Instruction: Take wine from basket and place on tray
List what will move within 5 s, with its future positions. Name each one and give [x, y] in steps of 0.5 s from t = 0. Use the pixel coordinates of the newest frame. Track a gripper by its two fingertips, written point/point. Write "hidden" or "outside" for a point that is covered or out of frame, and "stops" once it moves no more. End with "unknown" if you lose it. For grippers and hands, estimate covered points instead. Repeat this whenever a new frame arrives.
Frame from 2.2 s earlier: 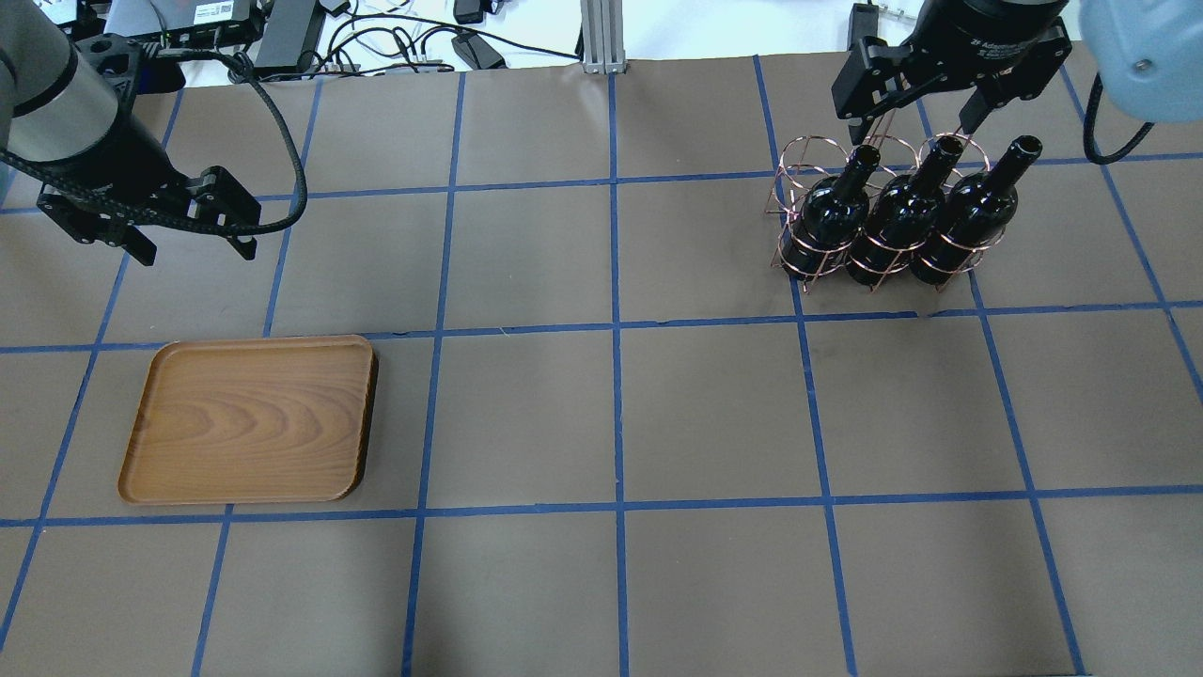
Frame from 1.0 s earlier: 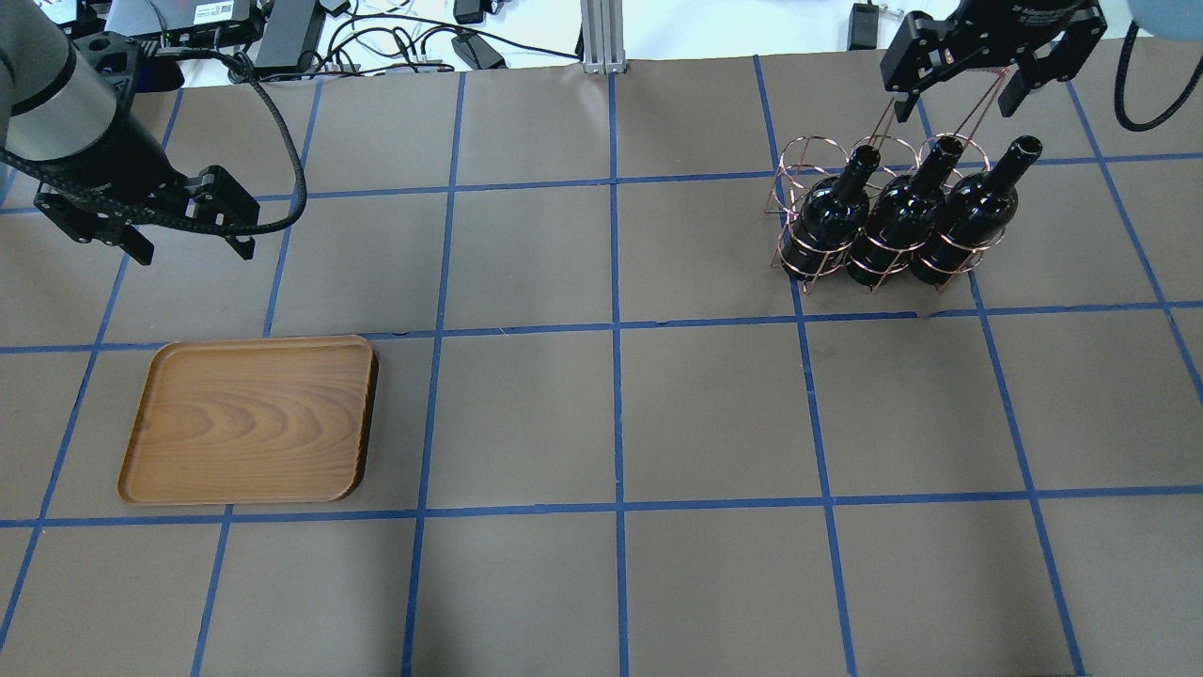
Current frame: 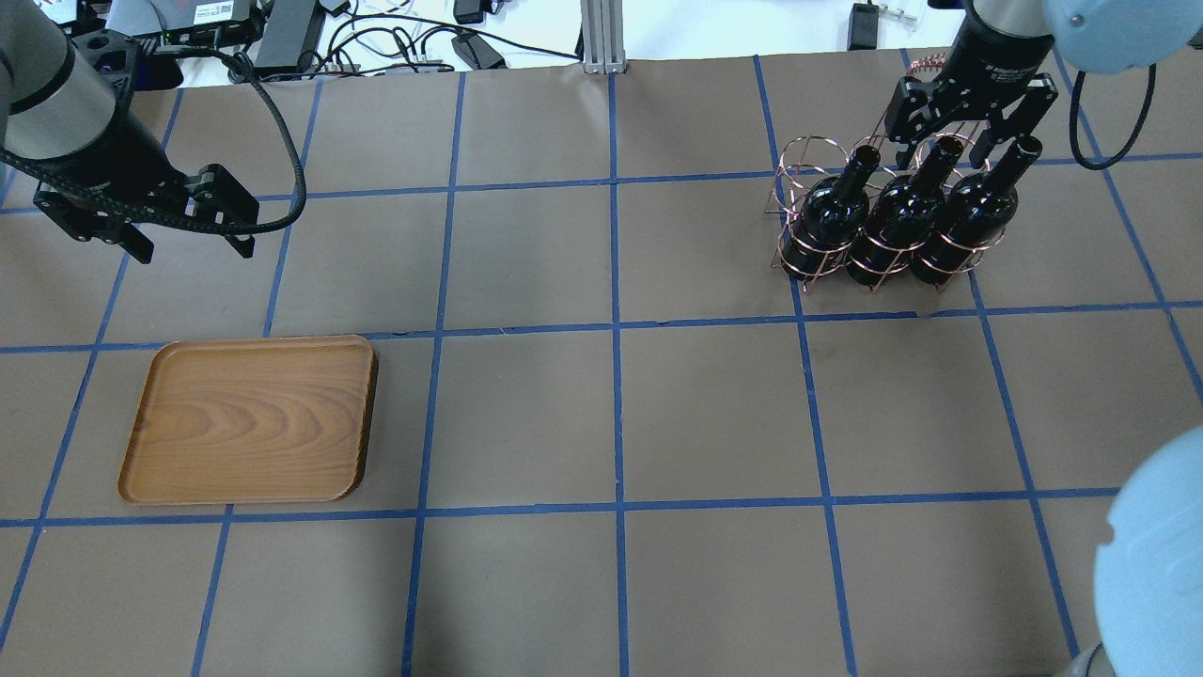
dark wine bottle: [902, 216] [901, 215] [906, 207] [924, 186] [943, 164] [940, 176] [815, 291] [654, 361] [555, 403] [489, 424] [451, 425]
robot's left gripper: [152, 252]/[245, 247] [151, 252]/[245, 246] [148, 250]/[242, 245] [149, 251]/[243, 245] [153, 250]/[246, 245] [151, 248]/[245, 242] [160, 254]/[252, 248] [165, 251]/[255, 246] [173, 245]/[262, 241] [175, 228]/[263, 225] [192, 232]/[279, 229]
robot's right gripper: [905, 160]/[977, 159] [910, 168]/[958, 167] [925, 151]/[954, 151] [948, 125]/[980, 124] [978, 80]/[1015, 79] [960, 145]/[1000, 144] [807, 236]/[845, 236] [623, 311]/[655, 313] [519, 359]/[551, 363] [448, 377]/[479, 382] [422, 382]/[454, 387]

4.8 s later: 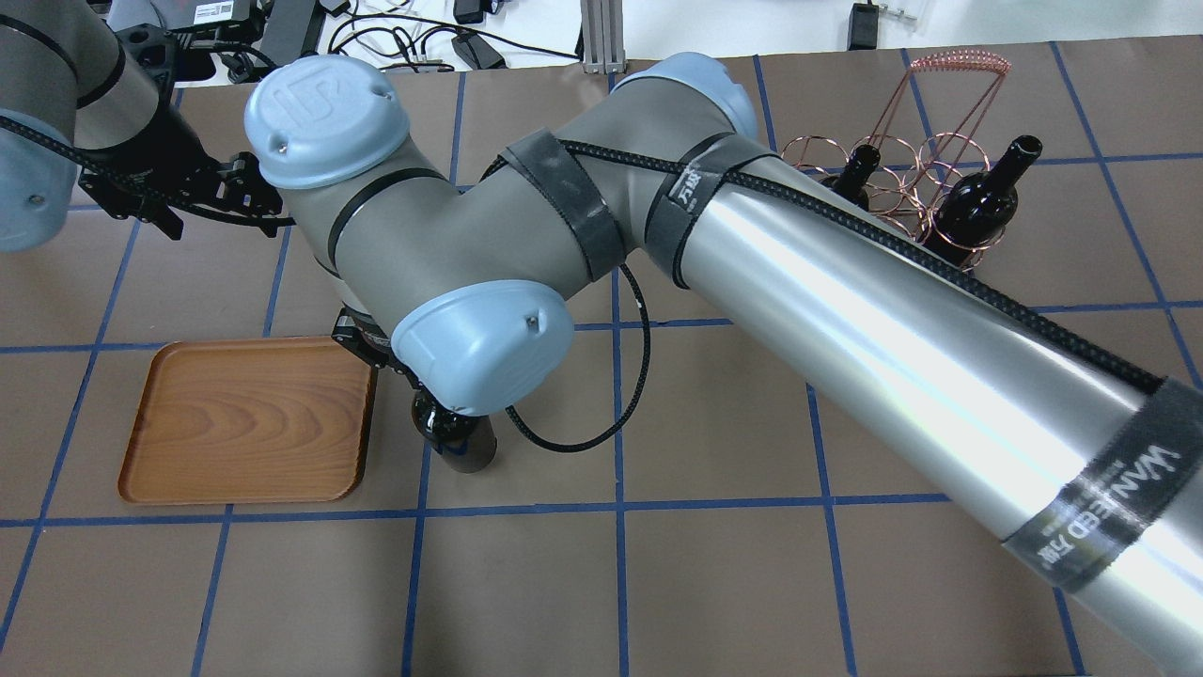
robot's left gripper: [181, 229]/[268, 226] [204, 229]/[291, 225] [204, 216]/[292, 212] [198, 220]/[288, 214] [205, 223]/[294, 214] [285, 215]/[371, 203] [315, 213]/[401, 198] [310, 228]/[400, 216] [305, 261]/[396, 252] [334, 323]/[425, 318] [347, 350]/[435, 348]
robot's right gripper: [427, 379]/[458, 384] [417, 383]/[458, 389] [421, 352]/[517, 359] [554, 275]/[656, 269] [726, 211]/[832, 202] [796, 217]/[907, 206] [809, 205]/[922, 191] [776, 186]/[884, 178] stops

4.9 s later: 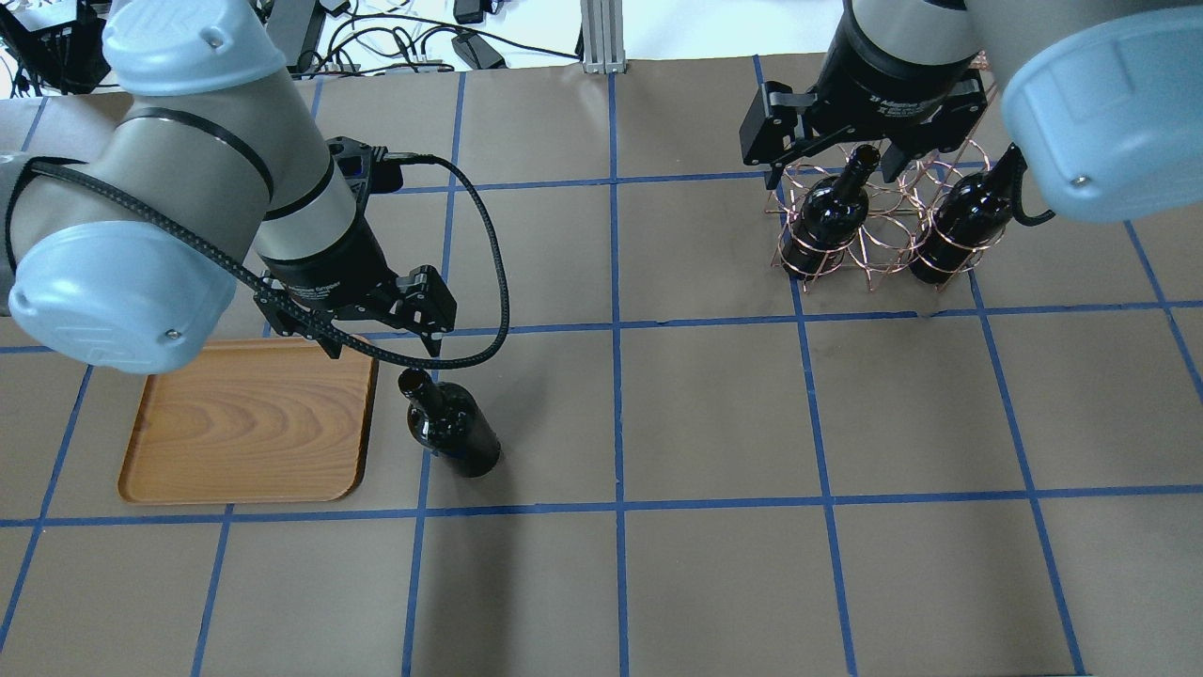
robot's left gripper: [341, 347]/[431, 345] [370, 359]/[456, 357] [392, 373]/[463, 373] [392, 366]/[456, 367] [393, 364]/[455, 365] [402, 366]/[446, 367] [396, 371]/[445, 371] [381, 381]/[452, 382] [395, 387]/[443, 387] [402, 378]/[442, 378] [422, 383]/[423, 383]
robot's right gripper: [774, 178]/[882, 172] [777, 173]/[886, 168] [781, 170]/[889, 165] [812, 156]/[921, 154] [839, 154]/[950, 155] [840, 161]/[952, 163] stops

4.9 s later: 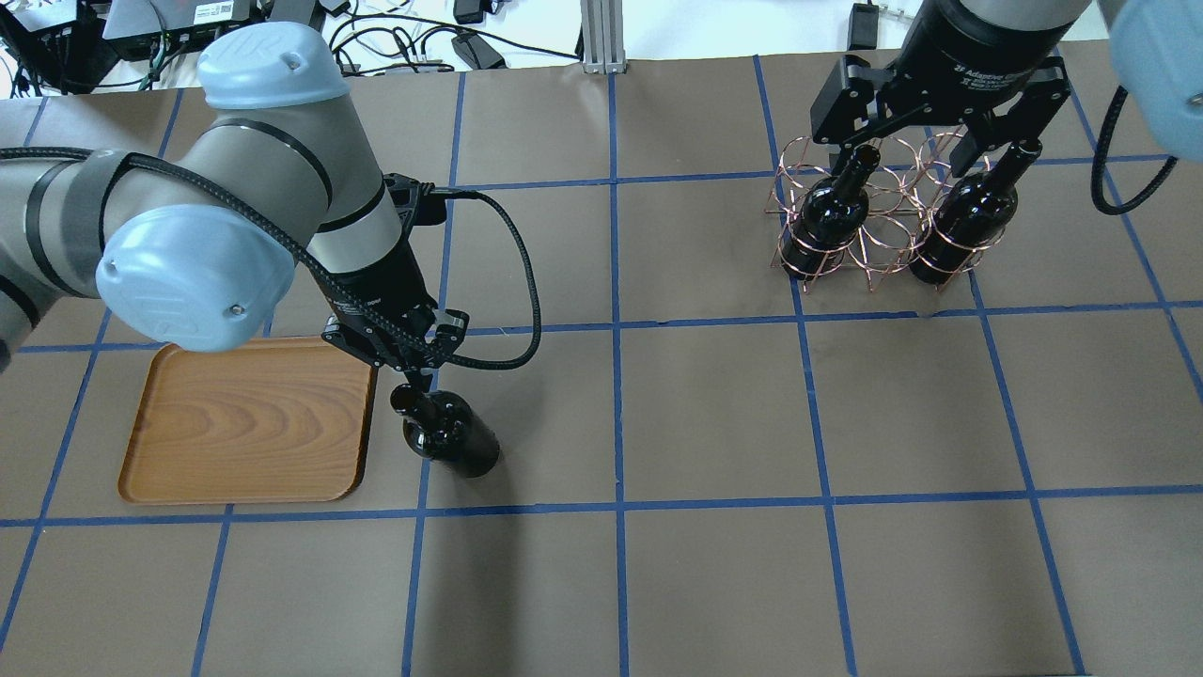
dark wine bottle: [447, 433] [451, 426] [451, 425] [451, 425] [451, 425] [452, 422] [447, 411] [335, 360] [242, 359] [200, 377] [191, 385]
robot's left gripper: [422, 383]/[423, 383] [408, 373]/[443, 374] [380, 368]/[464, 370] [379, 378]/[463, 380] [398, 385]/[447, 386] [408, 387]/[438, 387] [395, 368]/[425, 368] [268, 304]/[300, 304] [143, 310]/[172, 312] [111, 338]/[138, 341] [118, 337]/[145, 340]

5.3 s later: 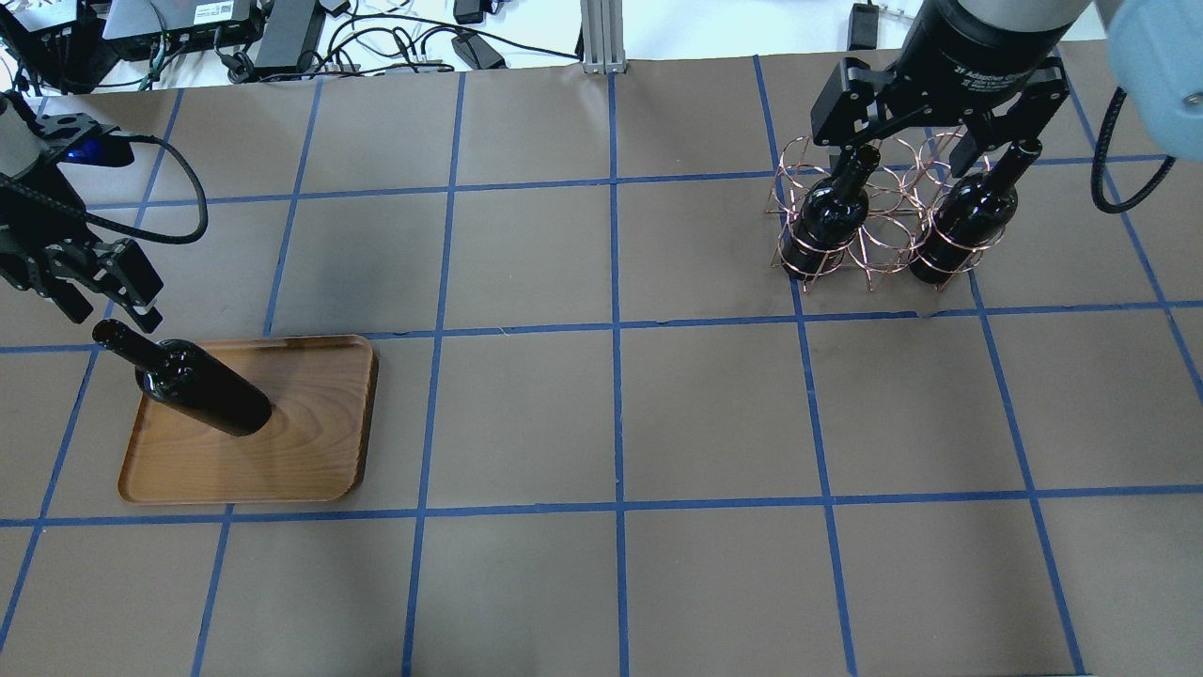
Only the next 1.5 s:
robot's left gripper: [93, 317]/[148, 324] [74, 247]/[165, 250] [189, 205]/[285, 202] [268, 236]/[369, 234]

